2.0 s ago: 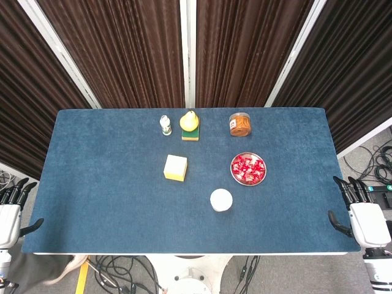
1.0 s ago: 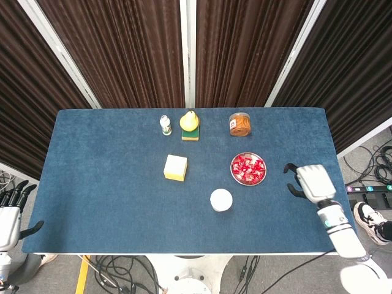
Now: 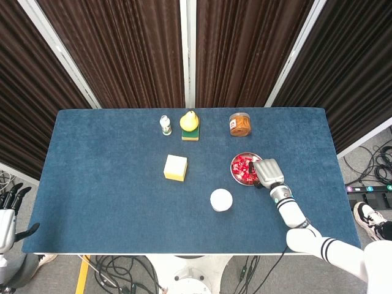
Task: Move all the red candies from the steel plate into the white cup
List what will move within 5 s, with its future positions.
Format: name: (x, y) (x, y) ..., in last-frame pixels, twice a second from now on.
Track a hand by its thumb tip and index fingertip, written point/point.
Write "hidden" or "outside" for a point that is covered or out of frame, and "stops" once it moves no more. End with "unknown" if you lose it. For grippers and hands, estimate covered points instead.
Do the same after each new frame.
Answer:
red wrapped candy: (249, 178) (249, 177) (247, 171) (222, 196) (217, 204) (221, 202) stops
red wrapped candy: (243, 173) (243, 173) (243, 173) (243, 173) (243, 173) (243, 173) (242, 173) (242, 174) (242, 172) (230, 187) (219, 200)
left robot hand: (39, 224)/(31, 187) (37, 224)/(29, 187) (37, 222)/(28, 187) (36, 224)/(26, 188) (35, 225)/(26, 189) (36, 225)/(26, 190) (35, 226)/(25, 190) (34, 227)/(23, 192) stops
right robot hand: (255, 182)/(251, 171) (252, 182)/(248, 172) (247, 177)/(243, 168) (225, 200)/(218, 193) (228, 199)/(219, 188) (248, 180)/(241, 167) (248, 179)/(244, 168) (245, 179)/(240, 169) (245, 178)/(240, 168) (235, 191)/(229, 182) (226, 201)/(219, 191)

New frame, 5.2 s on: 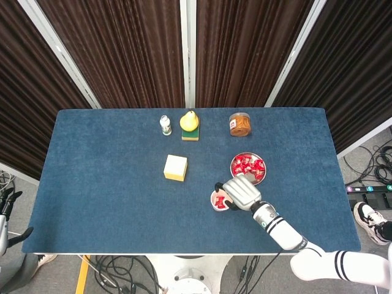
red wrapped candy: (238, 169) (238, 169) (238, 169) (237, 170) (231, 183) (223, 196) (217, 200) stops
right robot hand: (225, 202)/(217, 190) (242, 182)/(235, 165) (245, 177)/(241, 163) (240, 175)/(237, 166) (234, 187)/(230, 179) (226, 199)/(220, 192) (228, 196)/(221, 185) (255, 176)/(251, 161) (254, 175)/(250, 162) (250, 175)/(246, 164) (248, 175)/(245, 166)

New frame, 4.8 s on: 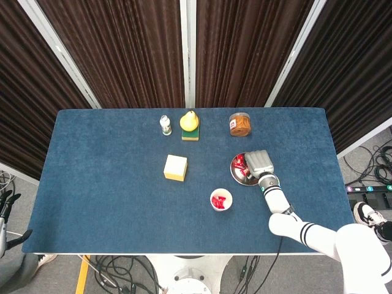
red wrapped candy: (246, 171) (246, 171) (228, 179) (222, 197) (219, 198) stops
red wrapped candy: hidden hidden hidden (258, 175) (258, 175) (258, 175) (256, 174) (253, 172) (248, 170) (237, 176) (225, 193)
right robot hand: (248, 175)/(245, 165) (248, 175)/(245, 167) (232, 182)/(228, 175) (225, 201)/(219, 194) (227, 197)/(217, 184) (263, 176)/(260, 165) (260, 177)/(256, 167) (256, 177)/(252, 167) (249, 175)/(246, 167) (235, 180)/(231, 172) (224, 195)/(217, 186)

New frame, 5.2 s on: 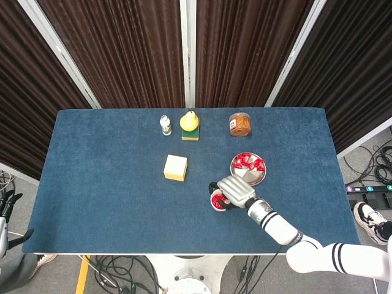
red wrapped candy: (251, 165) hidden (251, 165) (249, 165) (248, 165) (232, 178) (227, 196) (225, 200) stops
right robot hand: (219, 201)/(211, 191) (240, 180)/(233, 167) (261, 170)/(257, 153) (254, 171)/(251, 159) (252, 170)/(249, 160) (233, 181)/(230, 173) (228, 199)/(223, 192) (234, 192)/(227, 181) (245, 176)/(238, 162) (248, 167)/(243, 155) (243, 171)/(237, 160)

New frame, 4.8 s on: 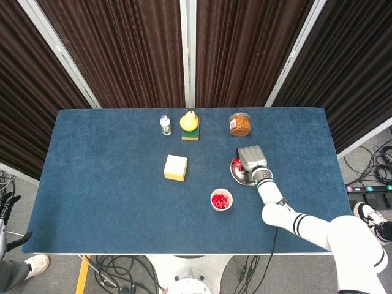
red wrapped candy: (237, 164) (237, 167) (238, 167) (237, 169) (237, 171) (233, 175) (223, 192) stops
right robot hand: (243, 169)/(238, 157) (243, 173)/(238, 162) (245, 173)/(240, 163) (243, 174)/(239, 164) (241, 175)/(238, 166) (236, 179)/(233, 171) (224, 196)/(217, 187) (229, 193)/(219, 181) (251, 174)/(245, 162) (258, 171)/(254, 160) (248, 172)/(243, 161)

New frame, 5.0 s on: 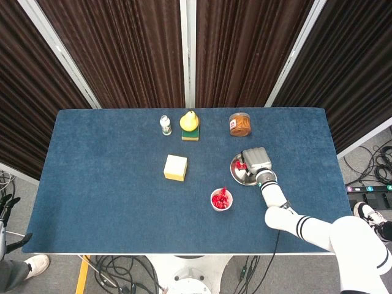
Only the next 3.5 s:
red wrapped candy: (241, 165) (239, 165) (241, 168) (232, 182) (222, 195) (217, 200) stops
left robot hand: (32, 233)/(20, 198) (31, 234)/(18, 198) (30, 235)/(18, 199) (30, 234)/(18, 199) (30, 235)/(17, 199) (29, 235)/(16, 200) (32, 232)/(19, 197) (37, 227)/(26, 192)
right robot hand: (248, 172)/(243, 161) (244, 171)/(239, 161) (243, 171)/(240, 164) (235, 186)/(229, 178) (227, 199)/(220, 191) (226, 202)/(217, 193) (248, 196)/(239, 181) (302, 200)/(296, 175)

